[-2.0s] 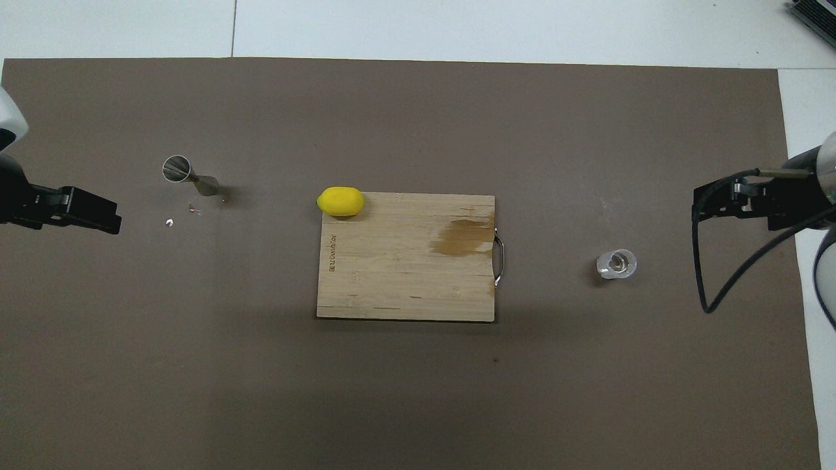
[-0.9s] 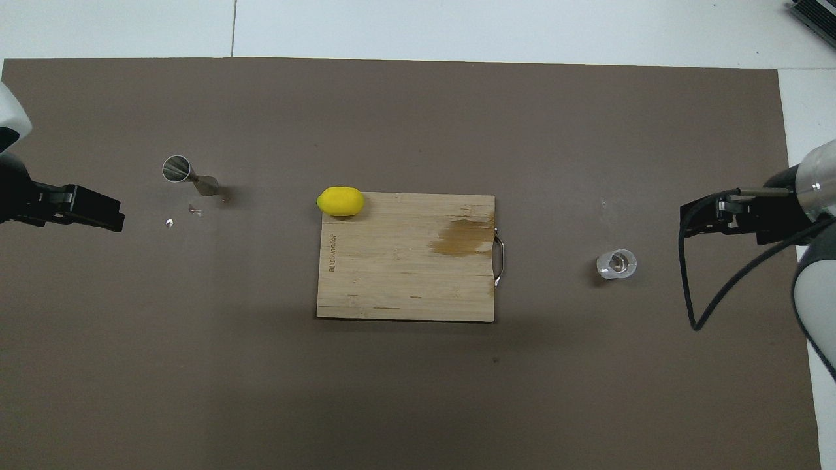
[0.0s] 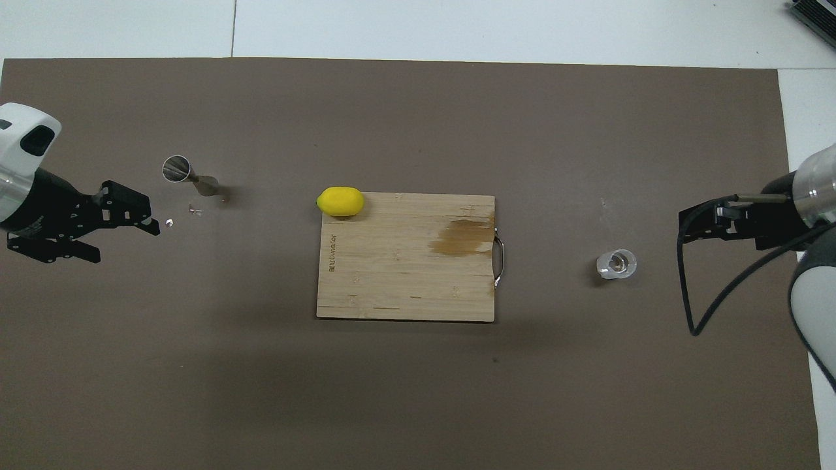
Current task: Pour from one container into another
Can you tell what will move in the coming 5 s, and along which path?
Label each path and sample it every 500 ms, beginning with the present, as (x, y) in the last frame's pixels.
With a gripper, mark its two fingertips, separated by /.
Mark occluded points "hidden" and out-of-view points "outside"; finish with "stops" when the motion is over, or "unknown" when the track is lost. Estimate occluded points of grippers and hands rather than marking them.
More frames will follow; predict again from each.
metal jigger: (189, 175) (189, 175) (189, 175) (189, 175) (189, 175) (189, 175) (189, 175) (189, 175) (191, 173) (196, 164) (262, 140)
robot's left gripper: (155, 226)/(102, 255) (151, 181)/(141, 237) (146, 165)/(164, 215) (142, 161)/(166, 199) (147, 155)/(173, 190) (161, 153)/(188, 187) (170, 155)/(193, 185) (165, 155)/(189, 185) (174, 159)/(188, 177) (181, 149)/(195, 168) (242, 116)/(255, 137)

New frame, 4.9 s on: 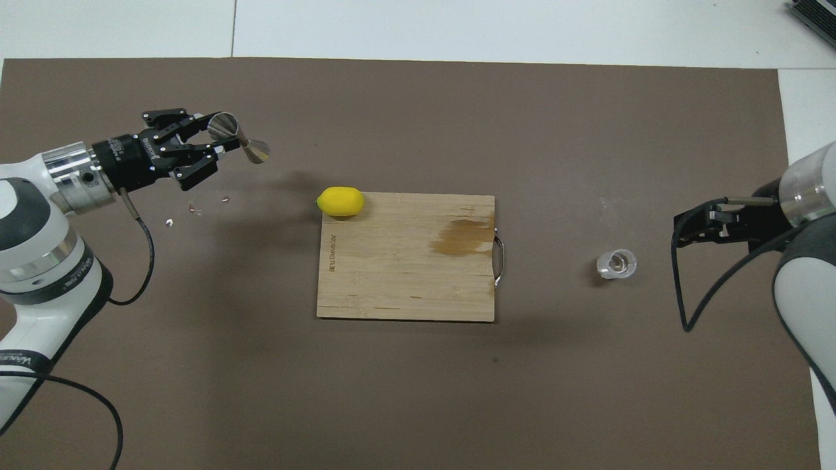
metal jigger: (236, 137) (364, 151) (456, 215) (457, 222) (456, 226) (458, 229) (463, 231) (466, 232) (466, 234) (464, 238) (463, 240)
robot's left gripper: (220, 117)/(233, 138) (355, 130)/(370, 152) (453, 199)/(469, 222) (450, 208)/(466, 230) (449, 212)/(464, 233) (454, 216)/(469, 237) (457, 215)/(471, 237) (462, 216)/(475, 239) (460, 219)/(474, 242) (460, 219)/(473, 242) (449, 210)/(474, 252)
robot's right gripper: (748, 245)/(679, 238) (748, 246)/(679, 238) (749, 246)/(679, 238) (747, 247)/(678, 232) (716, 254)/(665, 211) (677, 250)/(659, 190) (666, 253)/(662, 197) (658, 276)/(655, 226) (642, 284)/(639, 238) (622, 283)/(620, 239) (610, 284)/(609, 239)

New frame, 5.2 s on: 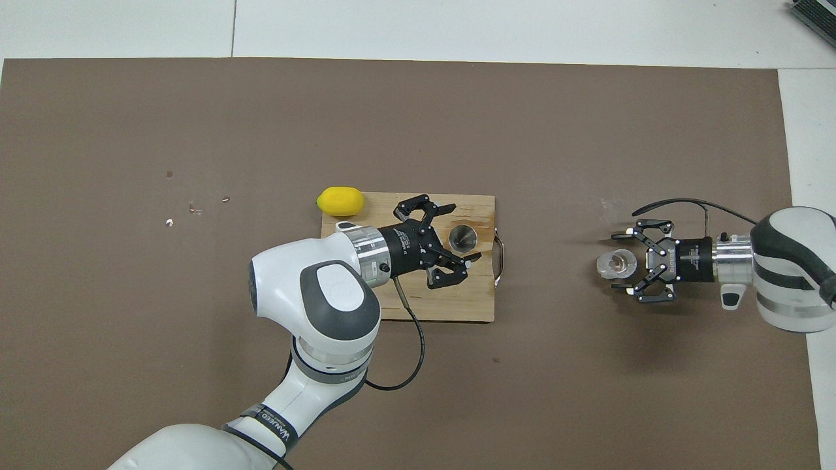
small clear glass: (617, 265) (615, 260) (616, 259) (564, 239) (539, 232) (517, 224) (488, 230) stops
robot's left gripper: (453, 207)/(476, 251) (410, 166)/(426, 218) (330, 132)/(336, 192) (283, 111)/(274, 170) (234, 113)/(210, 165) (219, 169)/(164, 184) (161, 211)/(96, 211) (129, 218)/(56, 218) (132, 215)/(63, 218) (124, 219)/(52, 222) (124, 219)/(52, 222)
robot's right gripper: (609, 283)/(609, 239) (599, 271)/(599, 246) (591, 263)/(591, 238) (547, 255)/(546, 229) (527, 244)/(525, 217) (497, 239)/(496, 211) (486, 246)/(483, 218) (486, 247)/(482, 220) (488, 248)/(482, 221) (487, 249)/(480, 222) (488, 243)/(482, 215)

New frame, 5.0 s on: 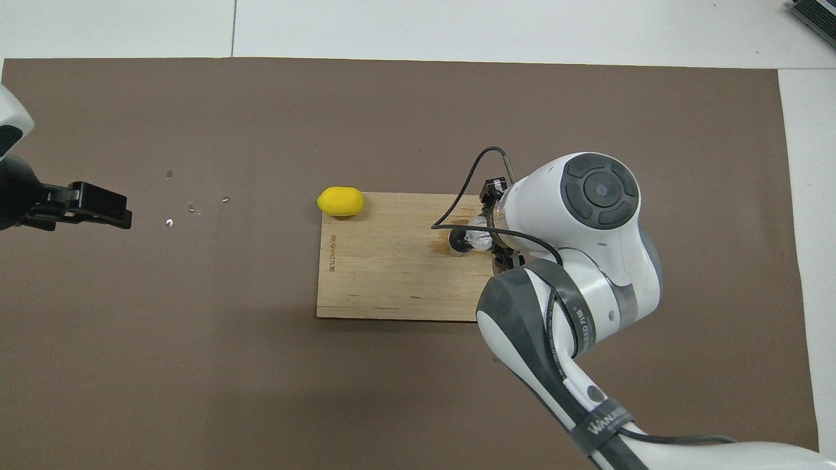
small clear glass: (482, 234) (493, 224) (520, 218) (569, 231) (605, 249) (636, 268) (640, 270) stops
robot's left gripper: (124, 219)/(52, 222) (127, 221)/(56, 223) (124, 220)/(52, 223) (120, 220)/(49, 223) (120, 220)/(48, 223) (120, 231)/(48, 234) (116, 231)/(44, 235) (108, 231)/(34, 235) stops
robot's right gripper: (488, 244)/(481, 216) (492, 238)/(489, 210) (511, 235)/(510, 207) (553, 246)/(554, 220) (592, 264)/(591, 239) (622, 281)/(620, 257) (628, 283)/(627, 257) (647, 290)/(646, 244) (684, 286)/(676, 238) (659, 299)/(622, 262) (673, 265)/(618, 255)

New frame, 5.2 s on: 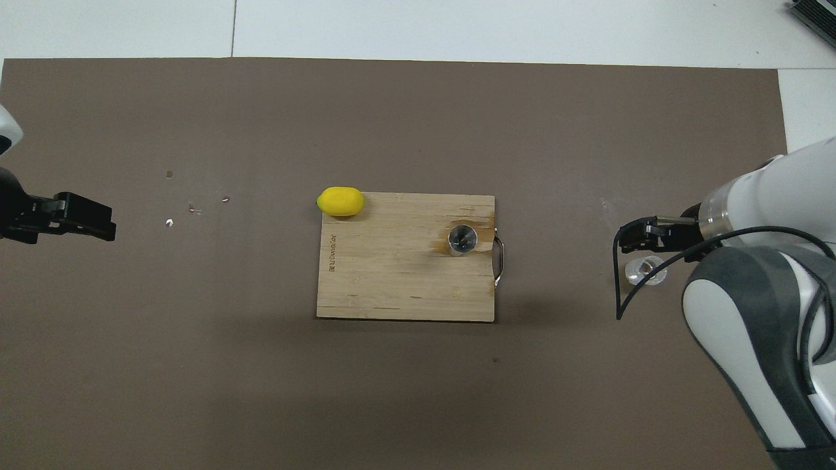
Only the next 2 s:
robot's right gripper: (693, 239)/(632, 231) (747, 213)/(674, 205) (750, 220)/(678, 218) stops

